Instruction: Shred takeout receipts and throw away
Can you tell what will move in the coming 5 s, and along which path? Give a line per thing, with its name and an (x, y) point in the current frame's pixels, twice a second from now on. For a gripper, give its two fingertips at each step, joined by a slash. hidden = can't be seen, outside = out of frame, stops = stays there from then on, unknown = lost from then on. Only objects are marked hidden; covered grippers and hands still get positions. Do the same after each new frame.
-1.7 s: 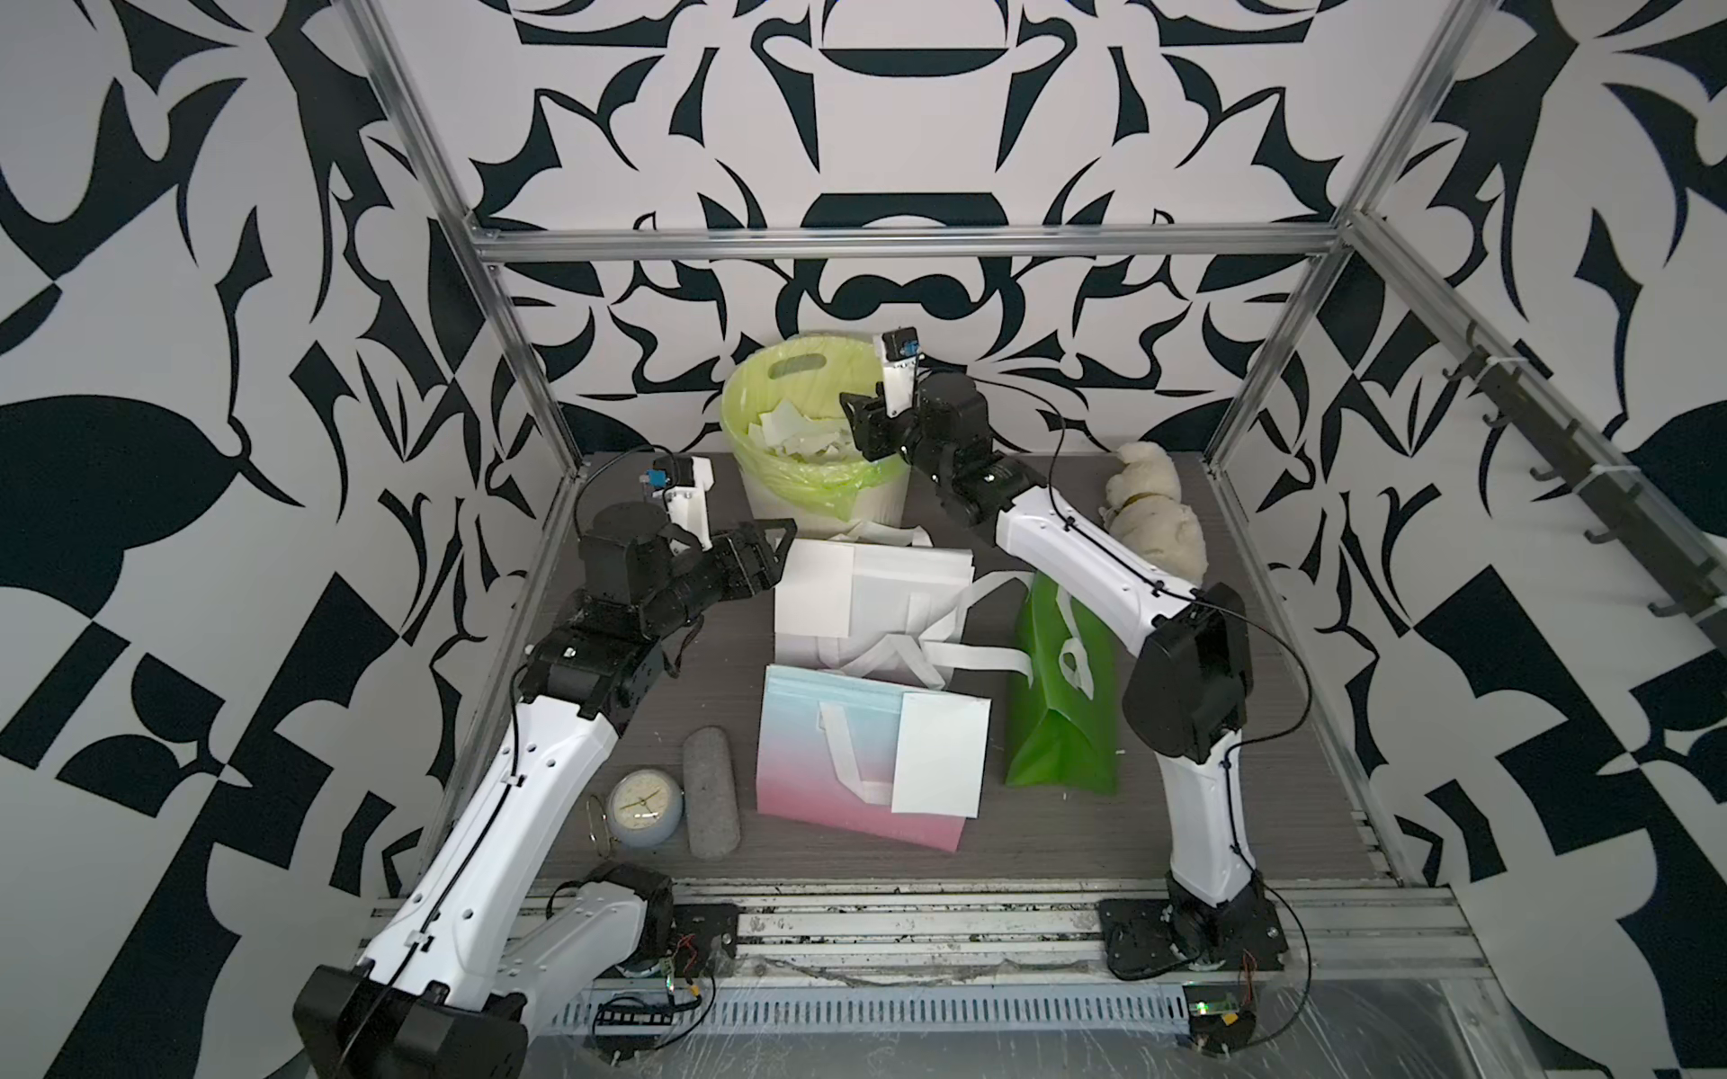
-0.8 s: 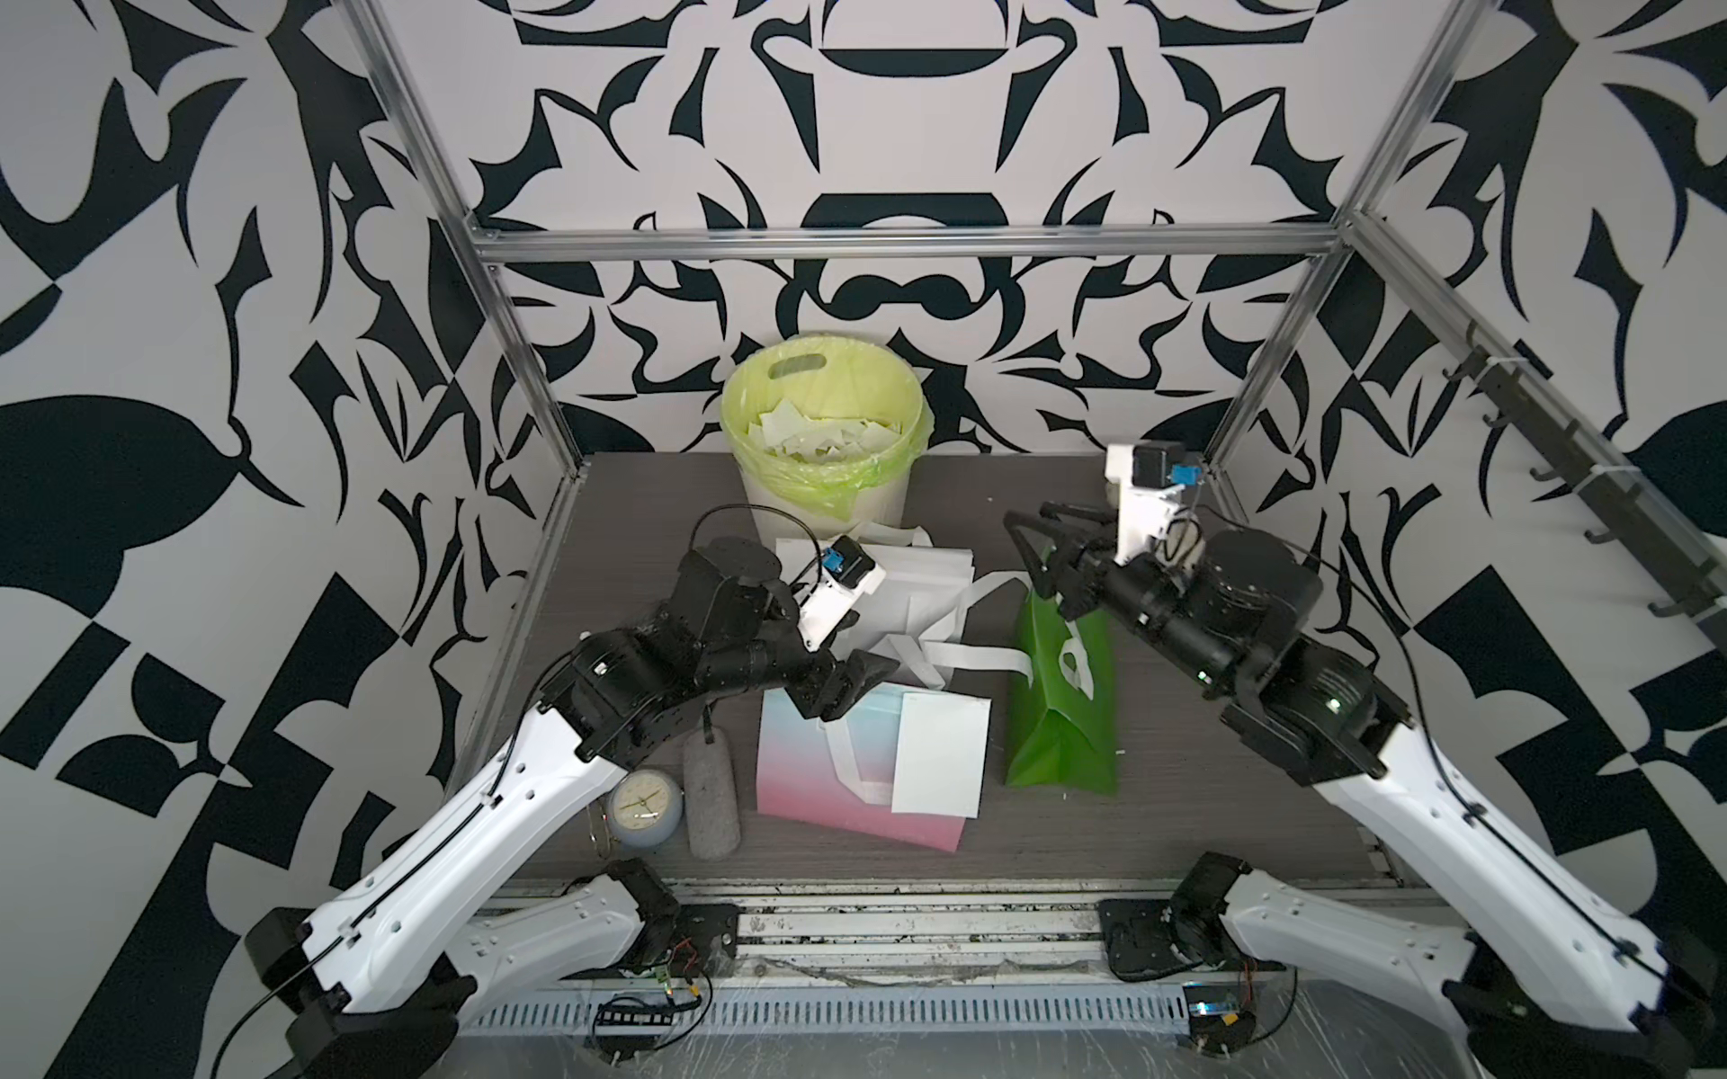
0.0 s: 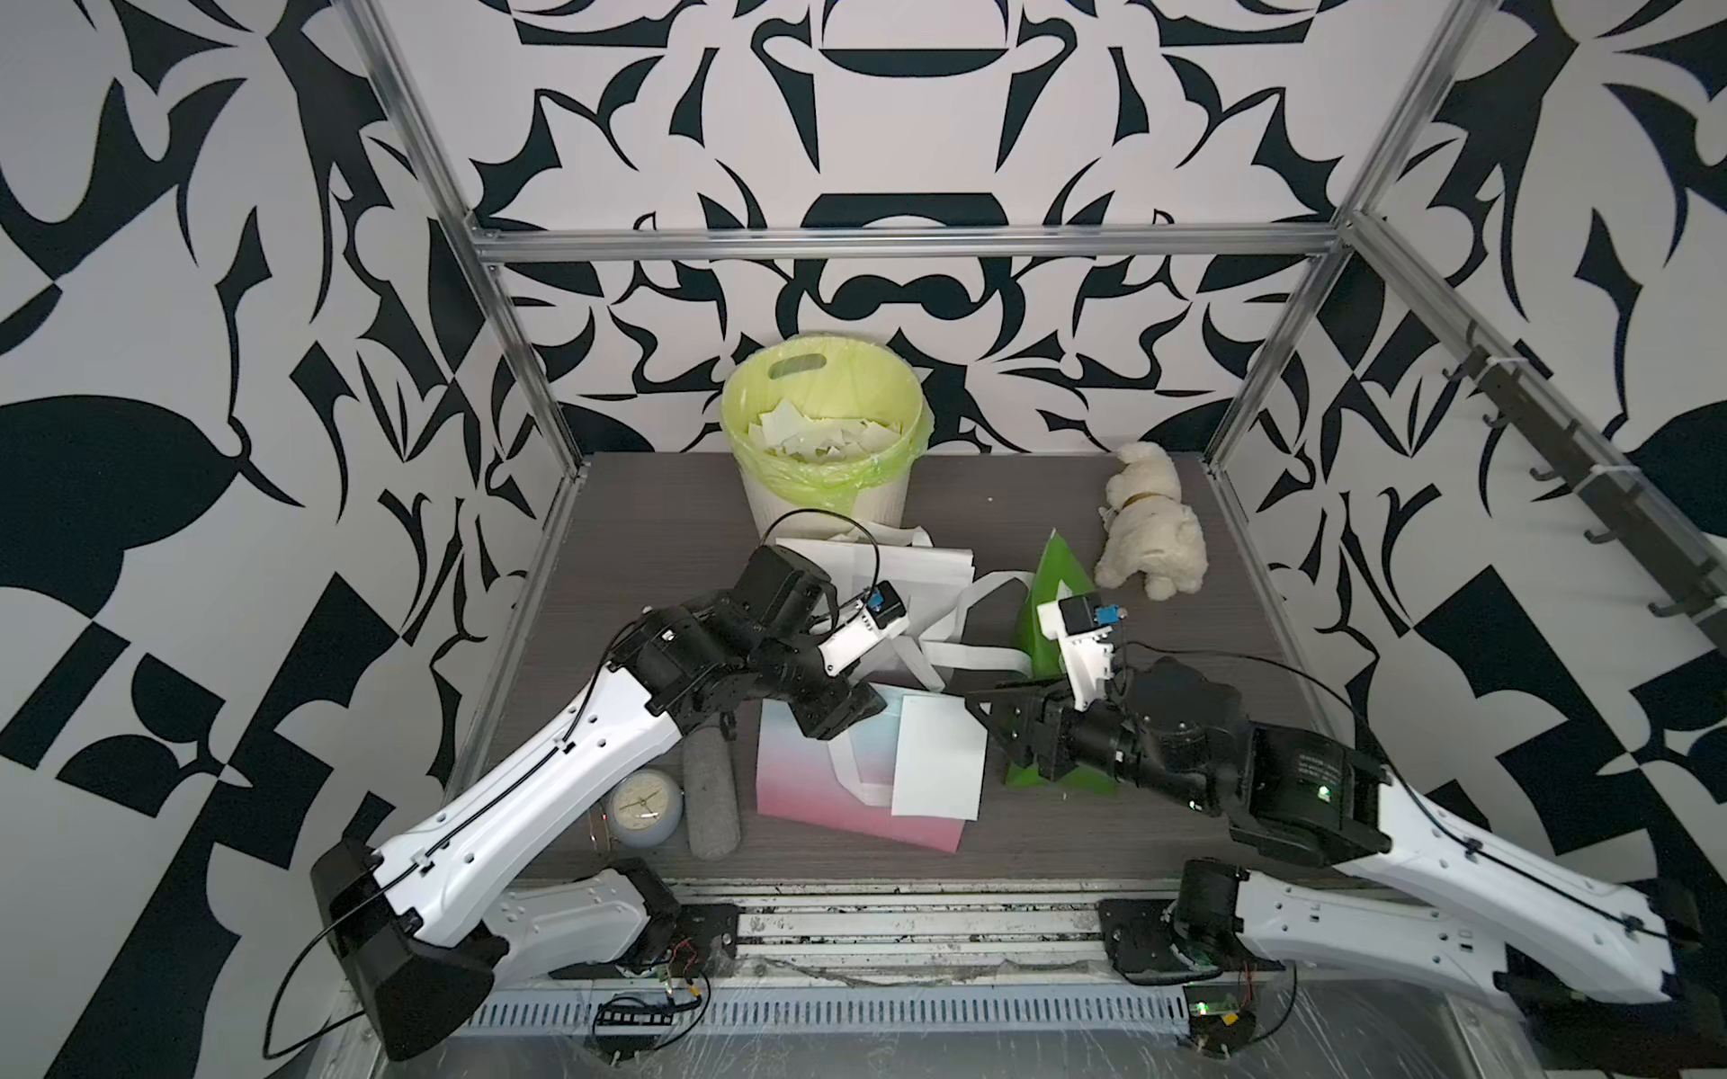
white paper receipt: (939, 755) (942, 742) (944, 731) (944, 731) (945, 733) (946, 735) (947, 735) (960, 721) (975, 688) (998, 653) (1017, 630)
robot's right gripper: (968, 696)/(992, 687) (953, 754)/(982, 746) (969, 787)/(1007, 784) (958, 783)/(988, 782) (964, 770)/(982, 770) (958, 777)/(969, 776) (961, 759)/(962, 759) (961, 743)/(962, 743) (977, 712)/(977, 712) (1016, 687)/(1016, 687) (1031, 659)/(1032, 659)

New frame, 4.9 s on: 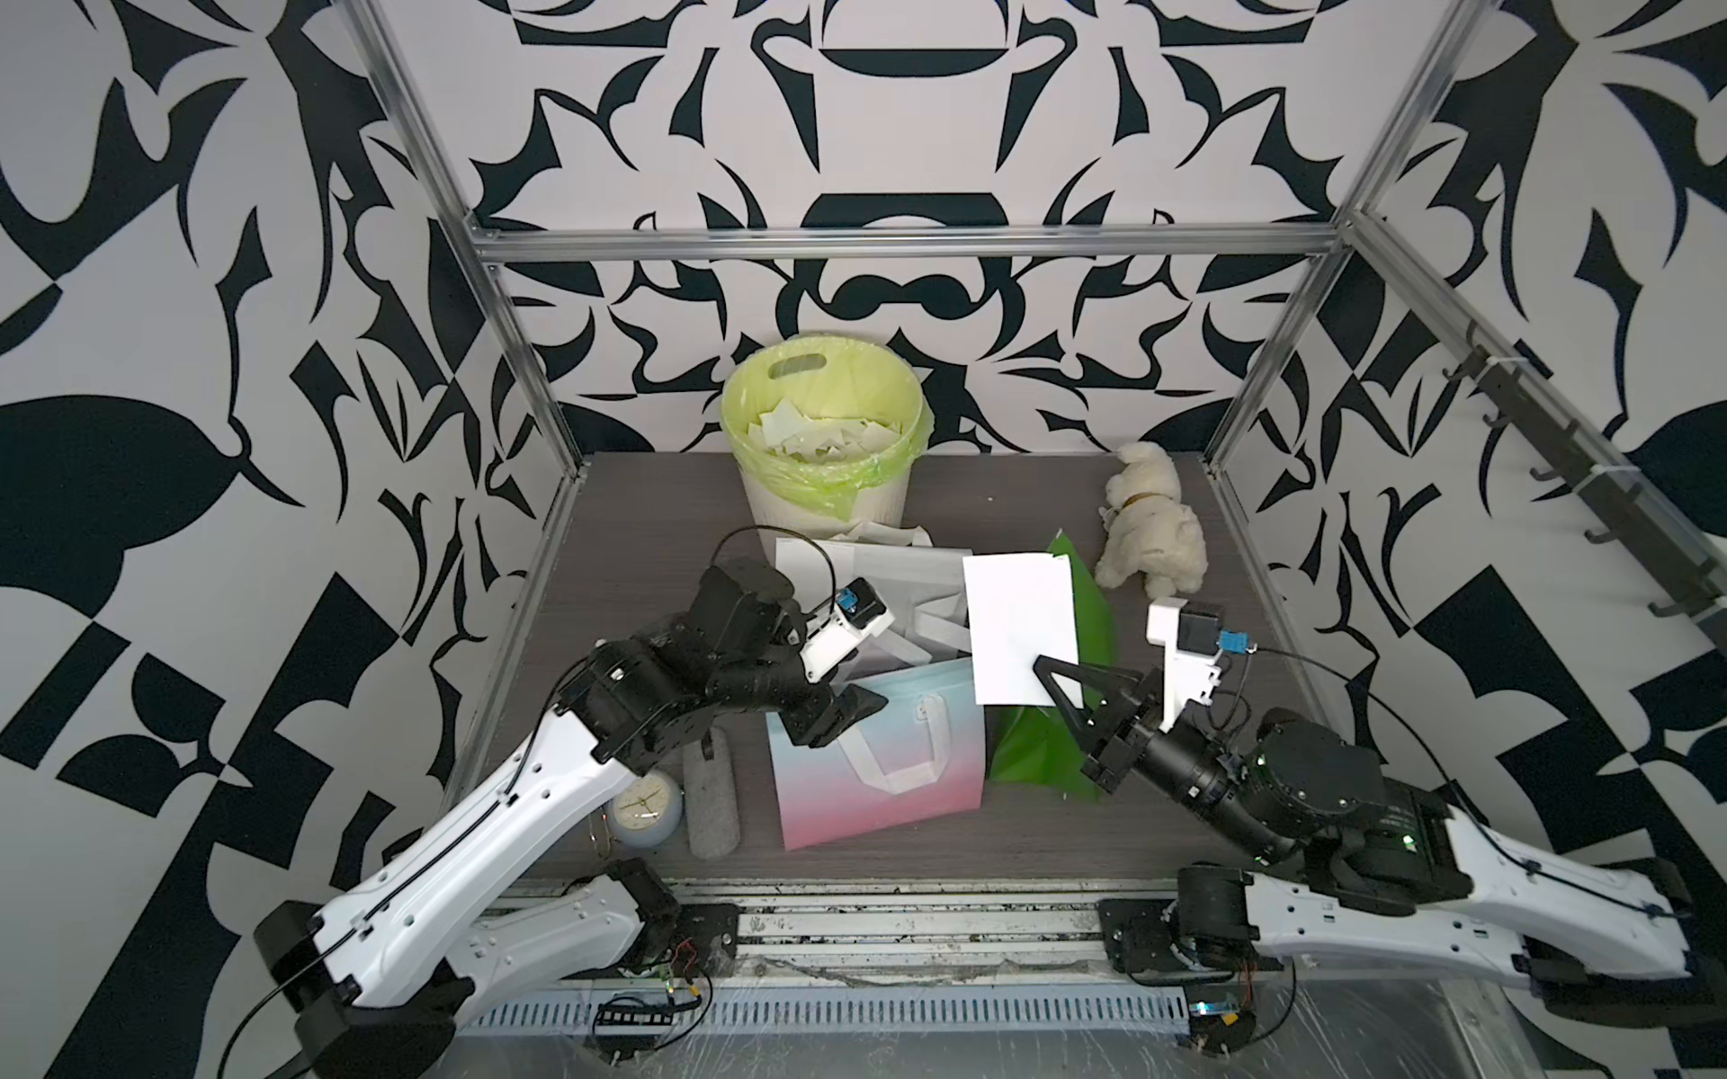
white paper receipt: (1023, 629) (994, 635) (970, 641) (962, 652) (955, 661) stops
robot's left gripper: (860, 654)/(886, 700) (865, 613)/(892, 672) (918, 604)/(932, 683) (952, 638)/(956, 691) (957, 661)/(958, 674) (960, 664)/(960, 685) stops
robot's right gripper: (1027, 662)/(1027, 662) (1039, 646)/(1039, 646) (1002, 658)/(1002, 658) (984, 666)/(984, 666) (984, 666)/(984, 665) (983, 664)/(983, 663) (984, 662)/(984, 661) (985, 679)/(992, 659) (964, 681)/(969, 667) stops

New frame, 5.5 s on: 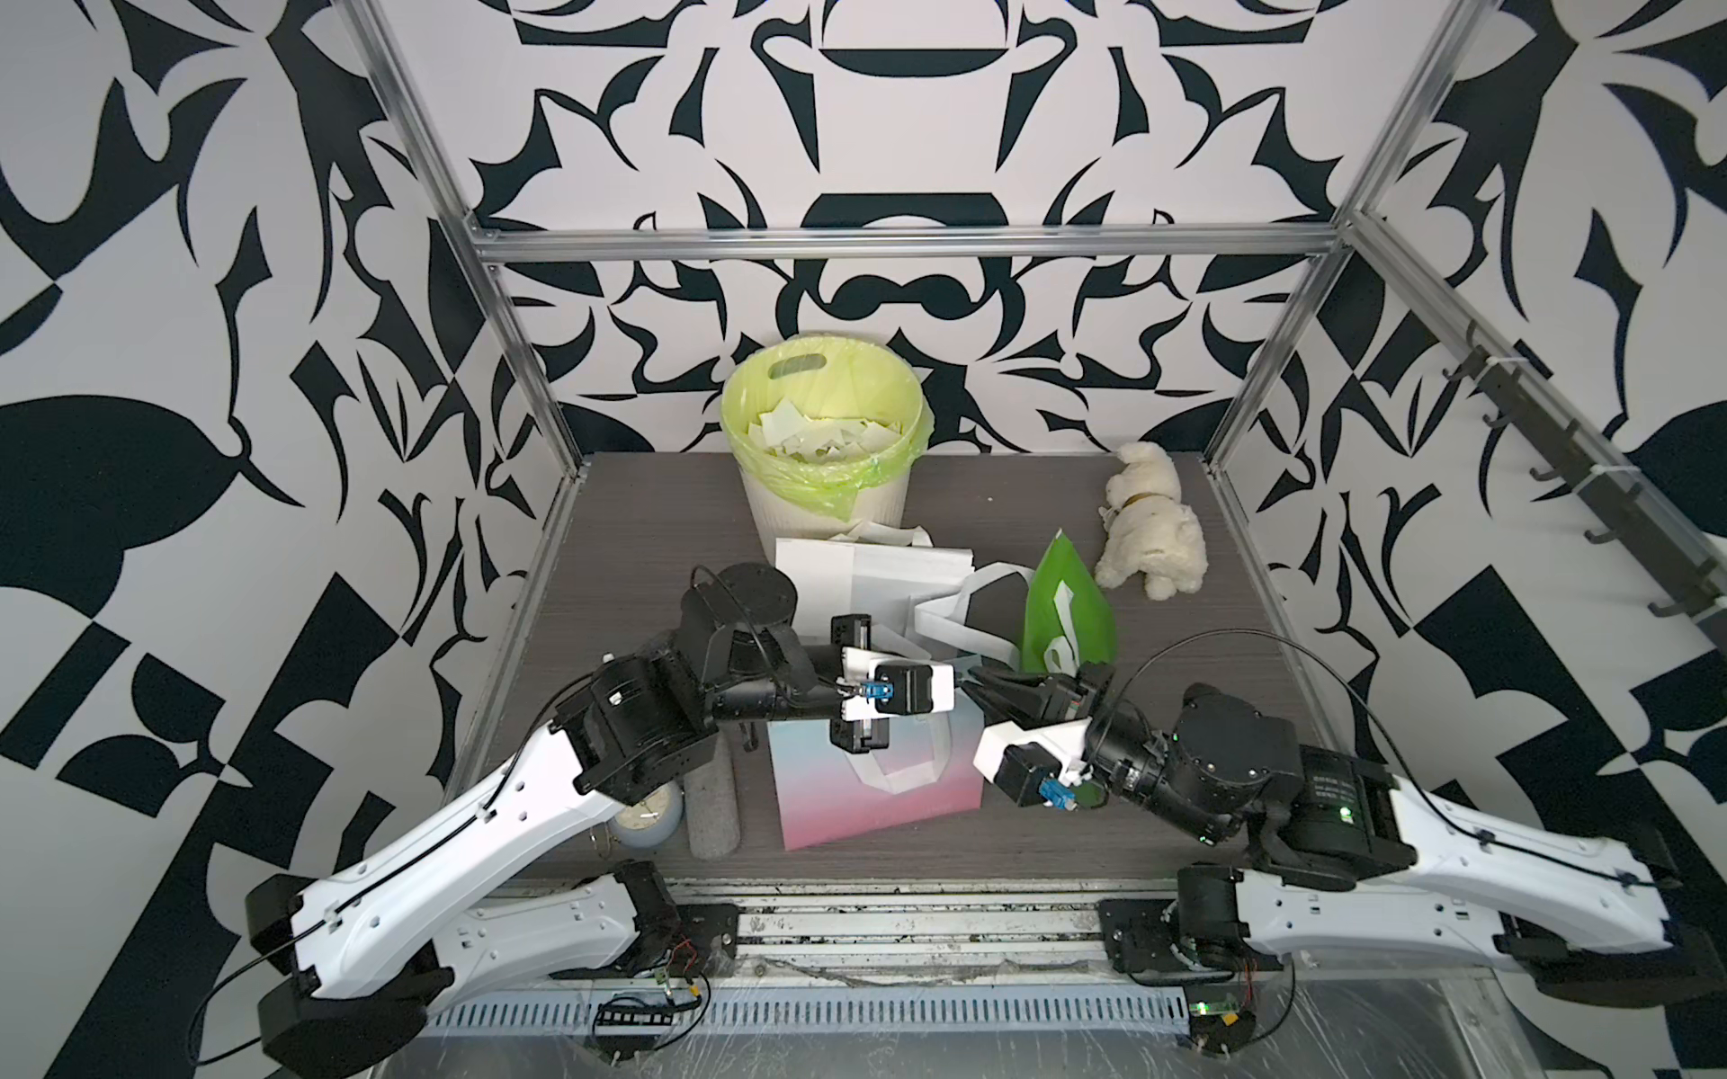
white paper receipt: (944, 666) (944, 666) (944, 660) (954, 631) (963, 633) (966, 666) (966, 666) (960, 656) (953, 644) (944, 631) (933, 623)
robot's left gripper: (962, 679)/(962, 679) (962, 676)/(962, 676) (964, 654)/(964, 654) (959, 632)/(959, 632) (951, 617)/(951, 617) (947, 662)/(947, 662) (949, 671)/(949, 671) (948, 674)/(948, 674) (950, 671)/(950, 671) (959, 601)/(959, 601) (944, 563)/(944, 563)
robot's right gripper: (963, 679)/(967, 668) (966, 671)/(966, 671) (969, 661)/(970, 660) (971, 665)/(971, 664) (979, 693)/(992, 666) (993, 698)/(1017, 640) (964, 665)/(976, 623) (967, 680)/(969, 664) (959, 669)/(959, 669) (968, 604)/(968, 603) (964, 611)/(964, 610)

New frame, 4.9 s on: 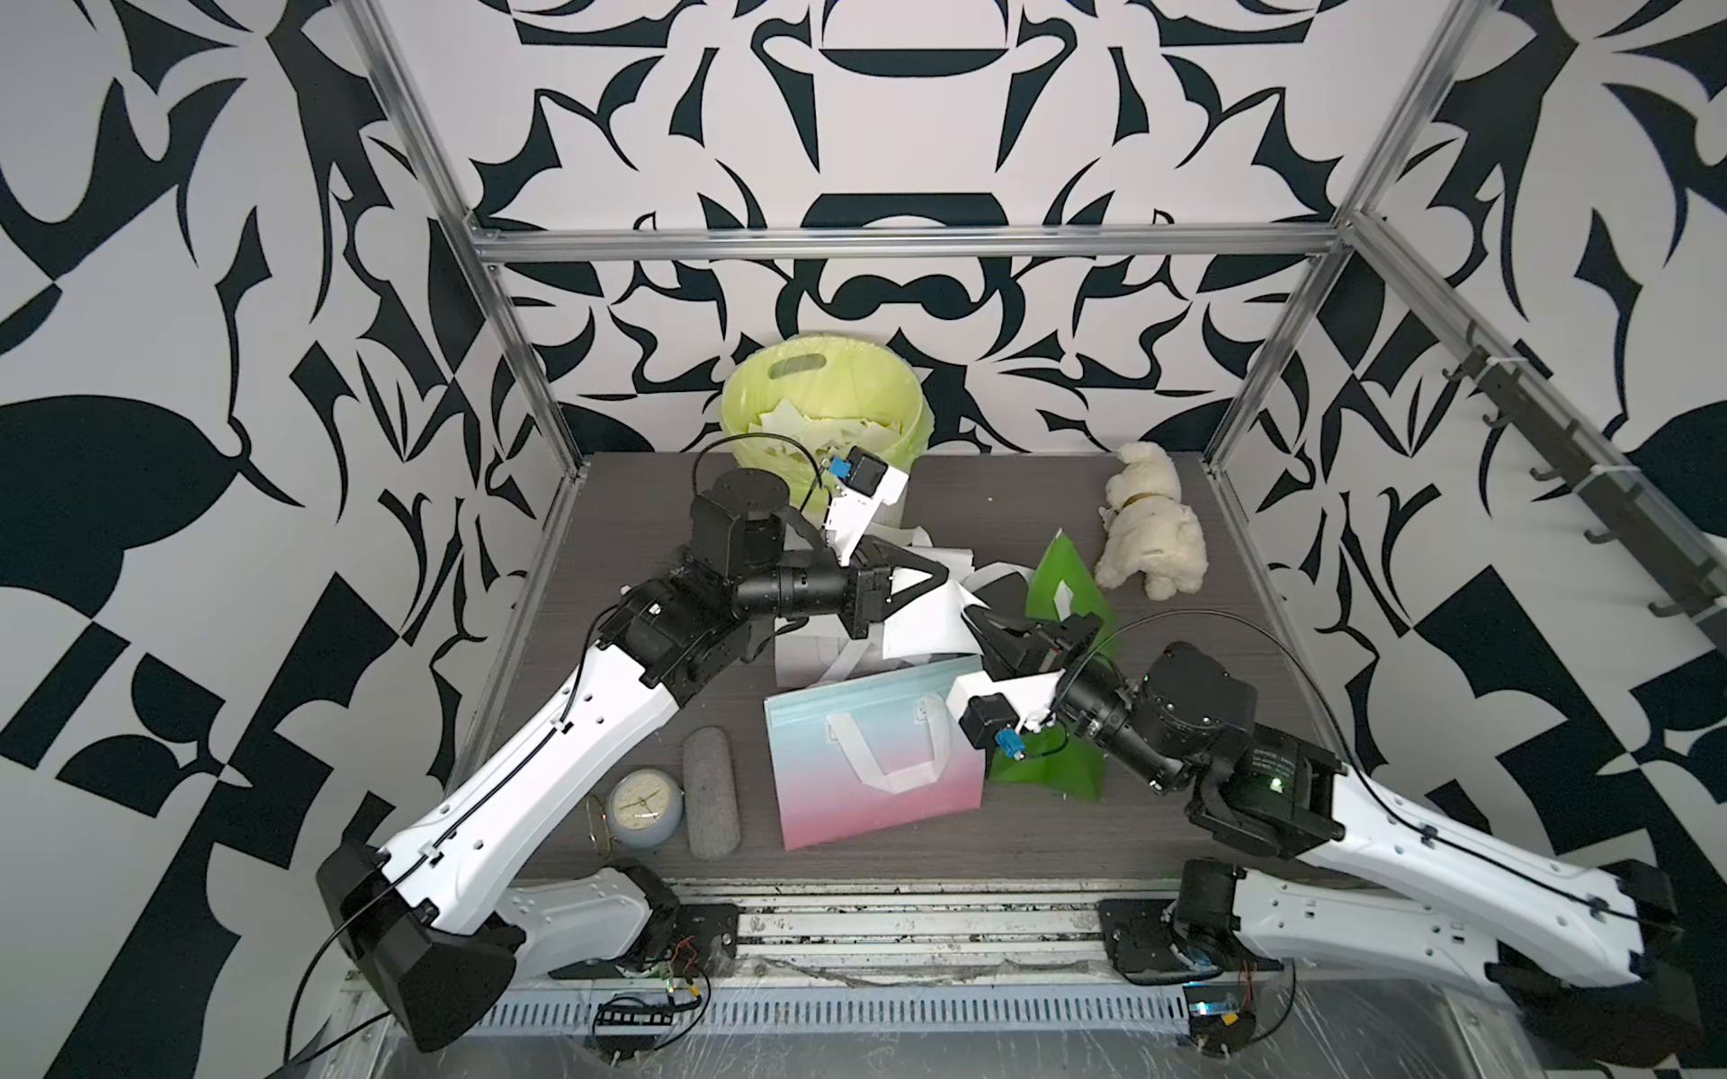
robot's left gripper: (944, 568)/(944, 568) (943, 600)/(943, 600) (946, 635)/(946, 635) (946, 641)/(946, 641) (949, 643)/(949, 643) (952, 631)/(956, 659) (963, 635)/(964, 643) (967, 629)/(969, 640) (967, 626)/(968, 637) (968, 630)/(968, 630) (973, 600)/(973, 600)

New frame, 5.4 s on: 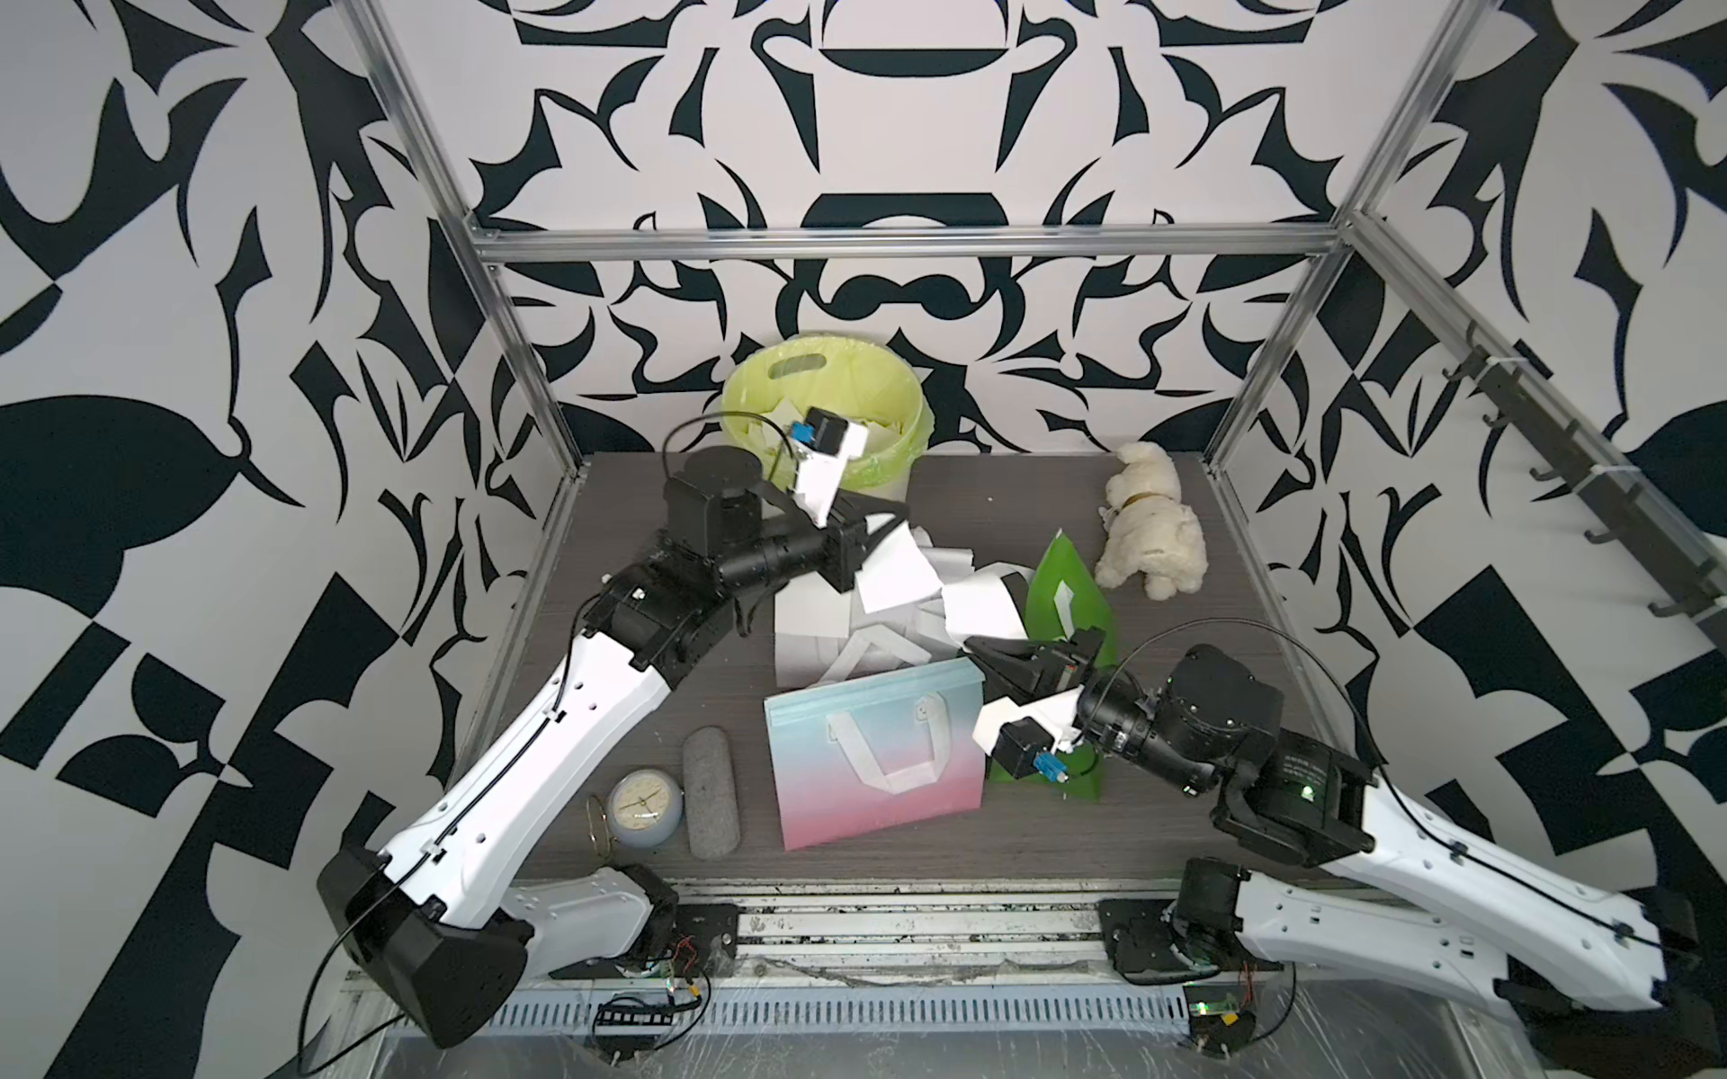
white paper receipt: (936, 588) (917, 550) (899, 513) (907, 514) (916, 515) (913, 517) (910, 520) (907, 523) (907, 541) (901, 575) (900, 591)
robot's left gripper: (909, 511)/(909, 511) (819, 413)/(819, 413) (871, 438)/(871, 438) (892, 448)/(892, 448) (883, 456)/(882, 455) (879, 453)/(879, 453) (881, 454)/(881, 454) (883, 455)/(883, 455) (902, 472)/(902, 472) (926, 516)/(926, 516) (931, 527)/(931, 527)
robot's right gripper: (964, 641)/(964, 640) (957, 627)/(958, 626) (953, 501)/(953, 500) (974, 466)/(974, 466) (973, 455)/(973, 455) (959, 464)/(960, 464) (949, 467)/(949, 467) (939, 468)/(939, 468) (936, 520)/(964, 502) (932, 569)/(951, 534) (917, 571)/(928, 547)

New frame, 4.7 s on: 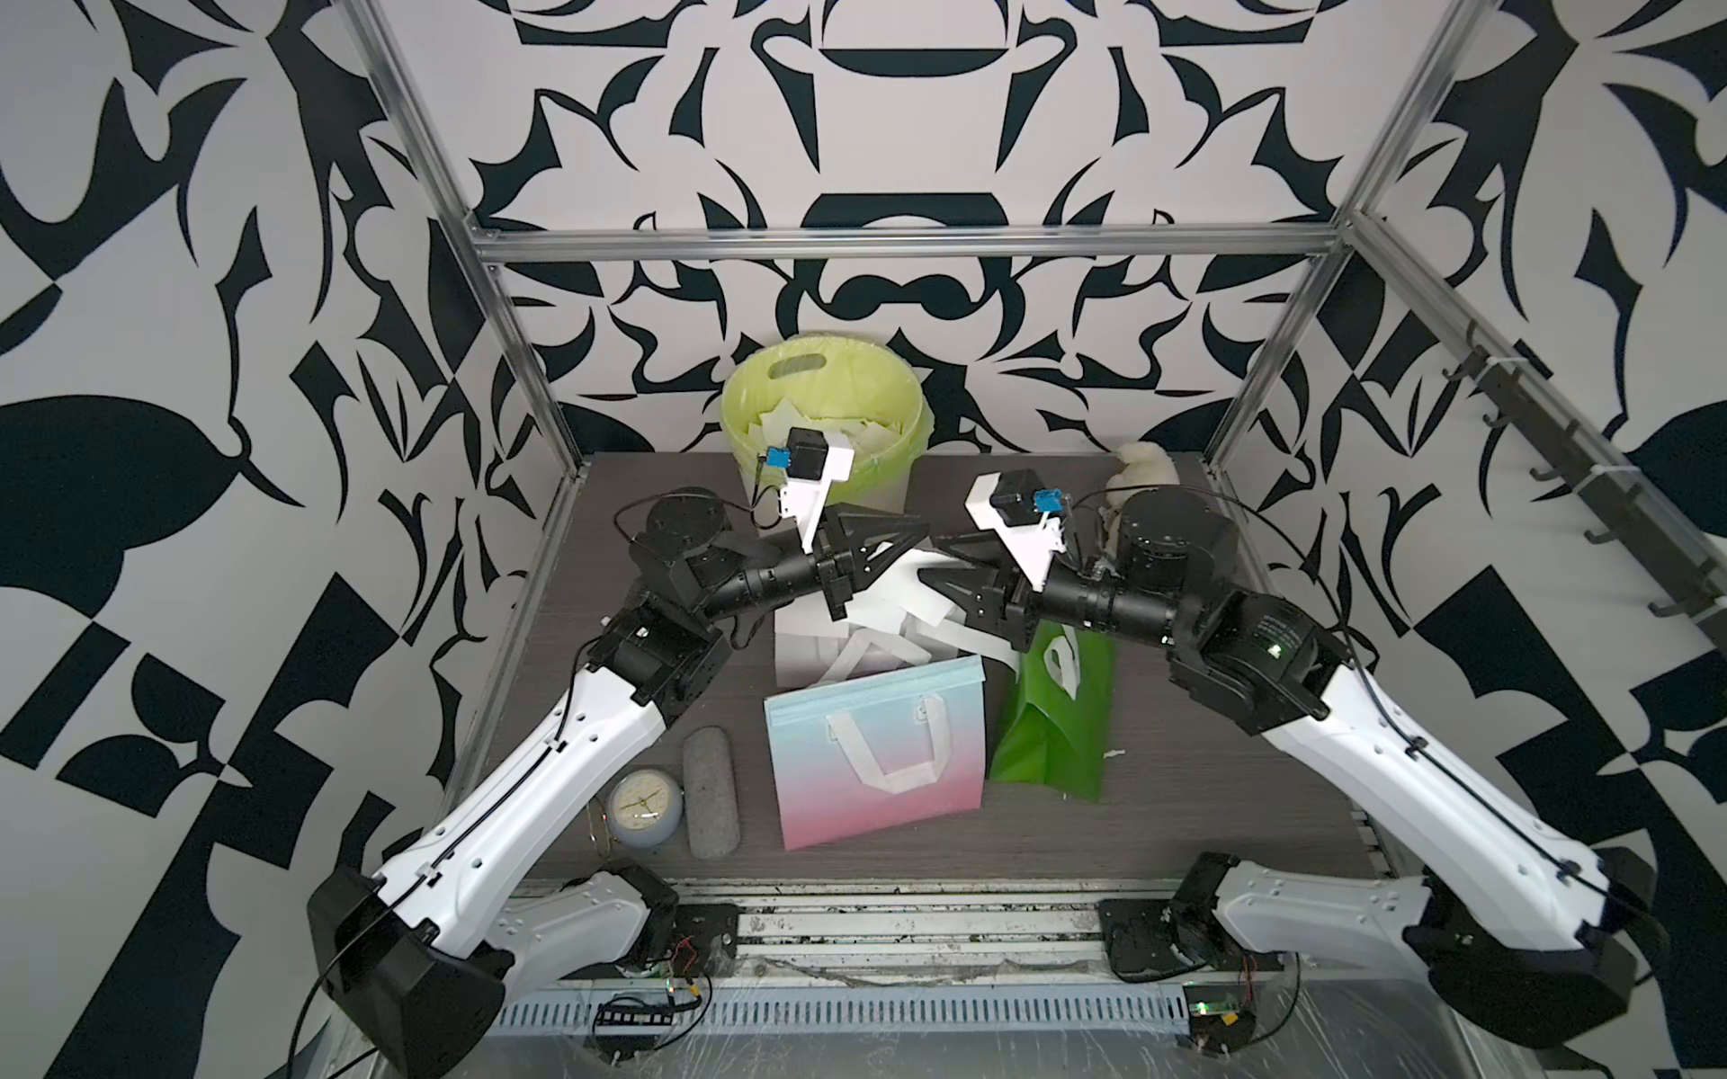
robot's left gripper: (929, 525)/(929, 525) (932, 527)/(932, 527) (931, 497)/(931, 497) (901, 458)/(901, 458) (851, 439)/(867, 443) (836, 524)/(863, 584) (888, 553)/(900, 609) (916, 589)/(916, 593) (919, 591)/(919, 591) (923, 574)/(923, 574) (902, 485)/(902, 485)
robot's right gripper: (921, 569)/(935, 541) (919, 572)/(927, 553) (907, 577)/(907, 576) (871, 611)/(871, 610) (907, 554)/(908, 553) (944, 563)/(945, 563) (935, 590)/(935, 589) (933, 594)/(933, 593) (934, 590)/(938, 581) (927, 577)/(927, 576) (888, 603)/(888, 602)

